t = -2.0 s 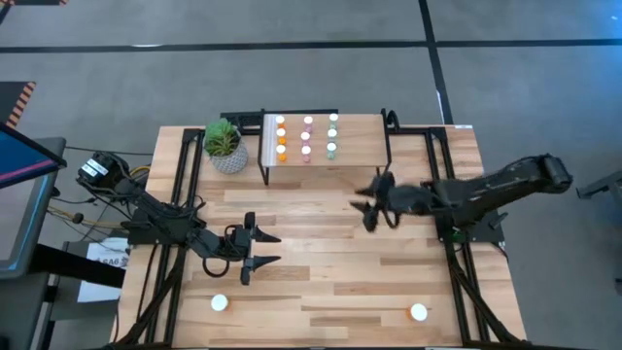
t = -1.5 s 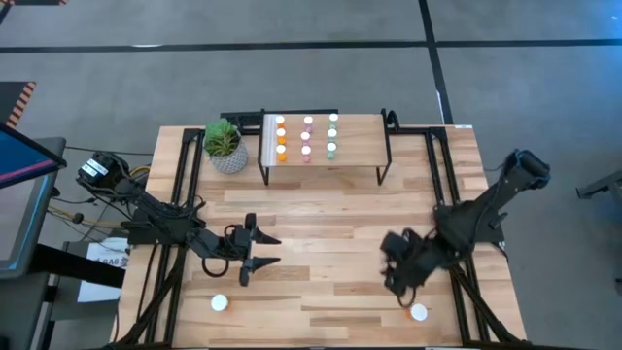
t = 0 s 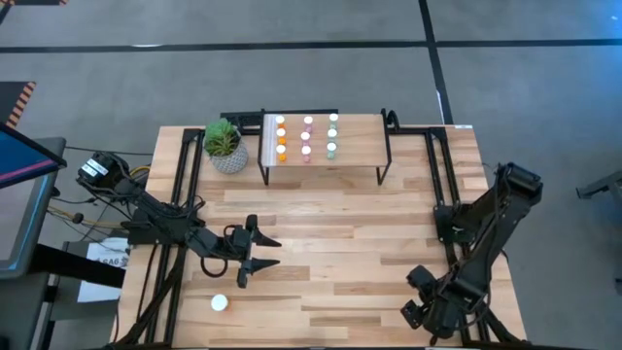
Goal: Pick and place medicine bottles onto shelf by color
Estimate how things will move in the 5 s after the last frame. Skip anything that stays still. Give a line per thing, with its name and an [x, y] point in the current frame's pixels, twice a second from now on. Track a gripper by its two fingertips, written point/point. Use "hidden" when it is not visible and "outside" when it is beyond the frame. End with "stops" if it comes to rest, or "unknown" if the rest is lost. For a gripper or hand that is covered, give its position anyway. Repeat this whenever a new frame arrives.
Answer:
large orange medicine bottle with white cap: hidden [416, 312] hidden hidden hidden [352, 189] hidden hidden hidden [350, 128] [350, 128]
robot's left gripper: [282, 246]/[280, 262] [282, 247]/[280, 262] [277, 263]/[271, 279] [274, 258]/[268, 274] [270, 252]/[263, 268] [264, 224]/[260, 239] [267, 213]/[263, 226] [270, 205]/[267, 218] stops
robot's right gripper: [411, 313]/[428, 301] [411, 322]/[426, 309] [415, 319]/[427, 308] [399, 312]/[409, 301] [363, 271]/[370, 258] [355, 194]/[362, 182] [364, 134]/[374, 126] [360, 128]/[368, 119] [355, 130]/[363, 121] [352, 133]/[360, 125] [351, 133]/[359, 125]

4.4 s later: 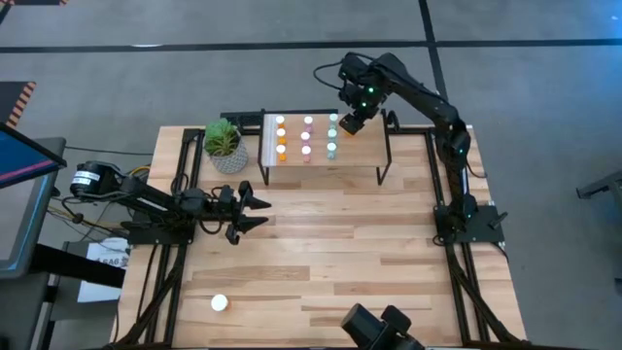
robot's right gripper: [352, 132]/[360, 124] [351, 133]/[360, 125] [352, 133]/[360, 125] [351, 133]/[361, 124] [351, 133]/[361, 124] [351, 134]/[360, 125] [366, 138]/[376, 128] [365, 140]/[375, 131] [356, 137]/[366, 129] stops

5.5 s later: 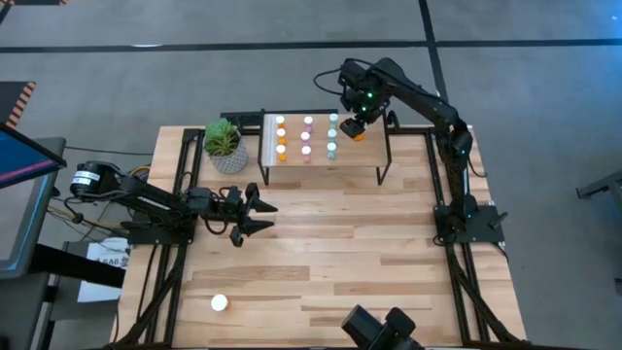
robot's left gripper: [278, 211]/[274, 224] [278, 211]/[274, 224] [278, 211]/[274, 224] [279, 216]/[274, 229] [286, 245]/[281, 260] [278, 266]/[274, 283] [259, 280]/[256, 297] [243, 281]/[242, 297] [233, 293]/[232, 309] [219, 293]/[218, 308] [220, 289]/[219, 309]
robot's right gripper: [355, 136]/[365, 128] [355, 137]/[365, 128] [355, 136]/[370, 122] [357, 127]/[371, 108] [347, 187]/[356, 160] [336, 232]/[341, 202] [326, 250]/[330, 219] [326, 259]/[329, 227] [327, 268]/[329, 236] stops

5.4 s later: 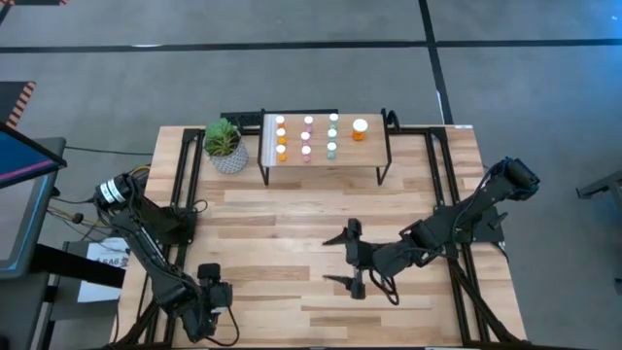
large orange medicine bottle with white cap: [221, 303] hidden hidden hidden [275, 257] [277, 256] [278, 256] [280, 255] [278, 252] [314, 216] [346, 180]
robot's left gripper: [221, 291]/[219, 311] [223, 295]/[222, 309] [239, 286]/[237, 300] [270, 255]/[267, 270] [276, 246]/[273, 261] [277, 245]/[275, 259] [277, 245]/[275, 259] [279, 245]/[277, 259] [281, 239]/[279, 259] [261, 208]/[262, 231] [258, 215]/[261, 237]
robot's right gripper: [323, 278]/[323, 245] [330, 278]/[327, 248] [338, 279]/[334, 250] [337, 276]/[333, 248] [314, 274]/[312, 245] [281, 277]/[283, 247] [277, 265]/[280, 243] [278, 261]/[280, 247] [278, 259]/[280, 245] [294, 228]/[299, 215] [341, 180]/[351, 172]

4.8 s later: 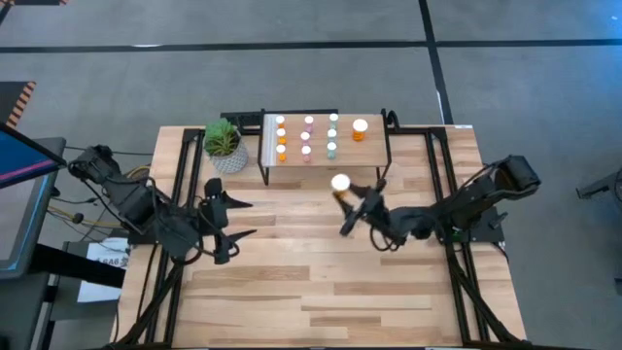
large orange medicine bottle with white cap: [341, 189] [353, 167] [360, 152] [362, 149] [361, 149] stops
robot's left gripper: [253, 206]/[256, 229] [263, 226]/[264, 248] [265, 231]/[264, 253] [265, 231]/[264, 253] [265, 231]/[264, 253] [265, 231]/[264, 253] [265, 231]/[264, 253] [264, 233]/[263, 254] [250, 225]/[249, 235] [233, 218]/[233, 218] [233, 221]/[233, 221]
robot's right gripper: [332, 193]/[341, 183] [347, 164]/[358, 158] [353, 153]/[364, 149] [353, 152]/[365, 149] [351, 153]/[364, 148] [346, 158]/[363, 150] [354, 168]/[371, 159] [356, 213]/[362, 195] [373, 213]/[373, 211] [399, 210]/[399, 210] [393, 211]/[393, 211]

